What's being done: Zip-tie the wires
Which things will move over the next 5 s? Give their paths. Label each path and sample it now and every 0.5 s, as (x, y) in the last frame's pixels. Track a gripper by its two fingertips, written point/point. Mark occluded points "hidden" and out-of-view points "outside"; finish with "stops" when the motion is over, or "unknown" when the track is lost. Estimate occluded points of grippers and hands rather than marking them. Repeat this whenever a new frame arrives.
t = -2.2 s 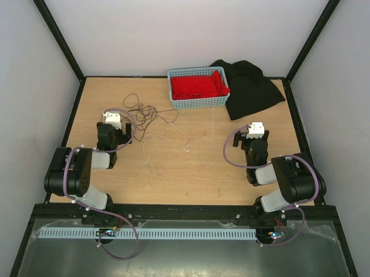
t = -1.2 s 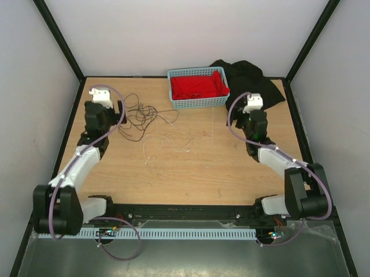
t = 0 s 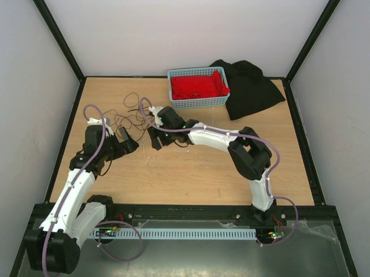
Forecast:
white wire: (164, 136) (164, 136) (164, 136) (166, 135) (170, 133) (173, 132) (177, 130) (194, 136) (205, 145) (207, 149) (205, 150)
robot's left gripper: (120, 151)/(137, 144) (118, 162)/(132, 151) (118, 161)/(132, 151) (122, 153)/(135, 147) (136, 140)/(149, 140) (145, 137)/(156, 141) (149, 140)/(149, 140) (131, 136)/(132, 136) (120, 145)/(120, 145) (123, 149)/(123, 149) (123, 151)/(124, 151)
robot's right gripper: (154, 145)/(165, 139) (141, 153)/(152, 147) (144, 148)/(146, 148) (160, 147)/(160, 147) (188, 154)/(188, 154) (192, 148)/(192, 148) (203, 141)/(203, 141) (264, 123)/(264, 123) (318, 130)/(318, 130) (312, 144)/(312, 144) (302, 151)/(302, 151)

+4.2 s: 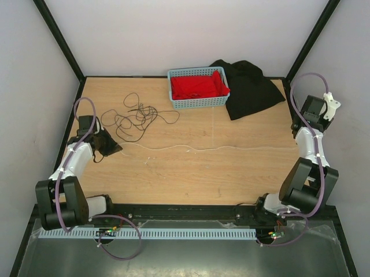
white wire: (208, 148) (206, 149) (205, 151) (203, 152) (203, 152) (203, 152) (202, 152) (201, 152) (199, 151) (201, 152) (204, 152)
robot's right gripper: (321, 135)/(321, 135) (305, 149)/(305, 149) (305, 152)/(305, 152) (310, 152)/(310, 152) (309, 154)/(309, 154) (311, 152)/(311, 152) (305, 152)/(305, 152) (301, 149)/(304, 150) (288, 140)/(299, 145) (284, 122)/(301, 131) (271, 115)/(286, 124)

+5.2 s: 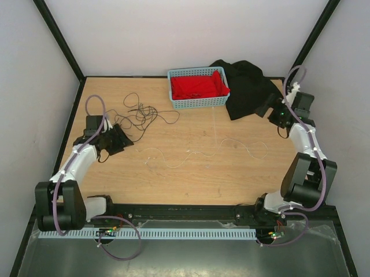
white wire: (205, 152) (203, 152) (200, 152) stops
gray wire: (140, 116) (140, 116) (140, 116) (140, 116) (140, 116) (140, 116) (140, 116) (136, 107) (129, 92) (136, 90) (145, 98)
black wire: (137, 123) (137, 123) (137, 123) (137, 123) (137, 123) (137, 123) (137, 123) (140, 123) (145, 122) stops
robot's left gripper: (124, 148)/(132, 143) (138, 150)/(142, 148) (134, 149)/(135, 149) (121, 152)/(121, 152) (110, 150)/(125, 140) (131, 120)/(145, 115) (149, 123)/(158, 121) (153, 118)/(153, 118) (121, 66)/(122, 65) (132, 69)/(132, 69) (150, 86)/(150, 86)
robot's right gripper: (256, 111)/(270, 118) (247, 110)/(260, 115) (247, 110)/(260, 116) (246, 111)/(260, 117) (246, 111)/(260, 117) (245, 112)/(258, 118) (243, 112)/(256, 117) (242, 112)/(254, 117) (218, 111)/(230, 114) (192, 107)/(202, 105) (171, 119)/(180, 119)

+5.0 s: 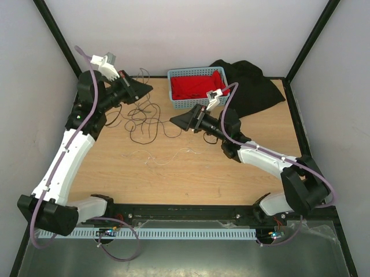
gray wire: (146, 98) (150, 100) (155, 102) (156, 104) (156, 106) (154, 109) (158, 120) (164, 132) (169, 135) (176, 130) (179, 114)
robot's left gripper: (150, 86)/(151, 86) (156, 89)/(157, 89) (163, 90)/(163, 90) (163, 91)/(163, 91) (163, 92)/(163, 92) (161, 91)/(161, 91) (141, 93)/(141, 93) (136, 135)/(137, 135) (133, 141)/(142, 137) (126, 127)/(142, 121) (131, 123)/(146, 122)
robot's right gripper: (171, 118)/(179, 119) (162, 123)/(171, 126) (151, 132)/(158, 138) (150, 131)/(157, 137) (148, 129)/(154, 135) (149, 134)/(150, 136) (160, 136)/(160, 136) (191, 135)/(191, 135) (189, 137)/(189, 137) (188, 113)/(188, 113) (192, 91)/(192, 91)

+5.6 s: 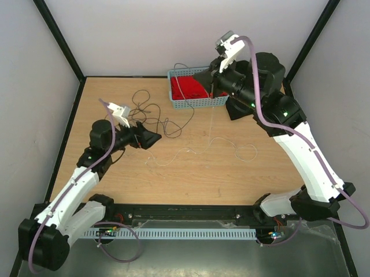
gray wire: (182, 101) (184, 104) (186, 108) (187, 113) (188, 120) (189, 128) (191, 134) (190, 136) (188, 138) (186, 139) (185, 144)
robot's left gripper: (148, 131)/(160, 135) (164, 132)/(173, 139) (169, 135)/(176, 143) (176, 140)/(180, 145) (177, 140)/(177, 141) (139, 141)/(139, 141) (134, 149)/(135, 149) (135, 149)/(135, 149) (134, 148)/(134, 147) (130, 151)/(130, 151) (132, 155)/(132, 155)
robot's right gripper: (195, 74)/(195, 74) (194, 81)/(194, 81) (198, 82)/(198, 82) (198, 83)/(198, 83) (204, 86)/(204, 86) (240, 116)/(240, 116) (256, 131)/(256, 131) (254, 135)/(254, 135) (245, 139)/(245, 139) (242, 140)/(242, 140) (238, 139)/(241, 139)

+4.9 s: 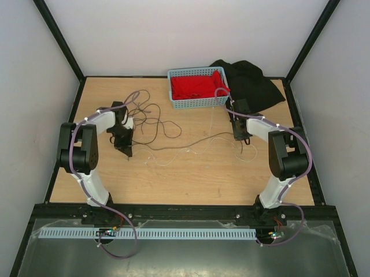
black wire: (145, 122) (145, 122) (145, 122) (145, 122) (144, 122) (142, 119) (138, 81) (146, 54) (162, 80) (171, 87) (176, 92)
robot's left gripper: (131, 155)/(131, 155) (131, 154)/(133, 154) (123, 148)/(135, 148) (121, 114)/(135, 114) (130, 112)/(141, 113) (140, 114)/(140, 114) (117, 55)/(118, 55) (127, 43)/(127, 43) (147, 67)/(147, 67) (157, 73)/(157, 73) (158, 71)/(158, 71)
robot's right gripper: (239, 139)/(241, 139) (234, 140)/(240, 139) (228, 129)/(241, 127) (218, 123)/(231, 121) (217, 125)/(229, 123) (217, 125)/(229, 123) (212, 124)/(224, 122) (205, 105)/(219, 101) (191, 102)/(203, 95) (184, 107)/(194, 100) (182, 107)/(189, 102)

